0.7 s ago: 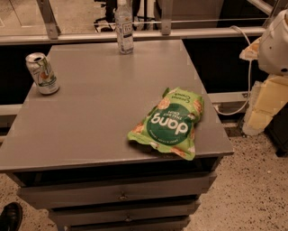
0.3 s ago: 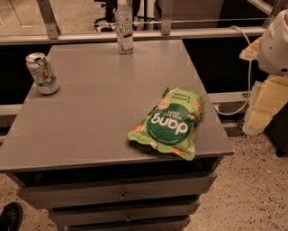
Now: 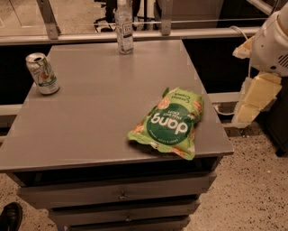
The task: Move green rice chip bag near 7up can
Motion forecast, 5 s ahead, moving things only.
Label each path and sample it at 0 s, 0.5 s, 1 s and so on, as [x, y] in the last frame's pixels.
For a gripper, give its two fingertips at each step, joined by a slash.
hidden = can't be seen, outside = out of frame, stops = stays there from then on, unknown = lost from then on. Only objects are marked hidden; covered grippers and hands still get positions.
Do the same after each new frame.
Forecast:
green rice chip bag: [170, 123] [170, 123] [170, 123] [169, 122] [168, 119] [169, 114] [183, 100] [176, 98] [149, 89] [114, 80] [92, 82]
robot gripper with yellow fingers: [239, 125]/[235, 54] [215, 120]/[220, 65] [198, 119]/[208, 77] [182, 118]/[192, 97] [178, 109]/[183, 107] [182, 99]/[185, 101] [195, 83]/[198, 86] [188, 81]/[191, 84] [162, 71]/[165, 74] [129, 60]/[131, 64] [106, 62]/[109, 66]

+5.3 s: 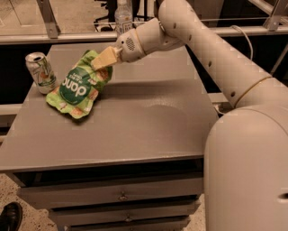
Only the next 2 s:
green rice chip bag: [81, 85] [73, 88] [68, 91] stops
robot gripper with yellow fingers: [94, 65]/[97, 69] [88, 69]/[90, 73] [84, 74]/[86, 77] [87, 70]/[97, 77] [111, 64]/[120, 67]

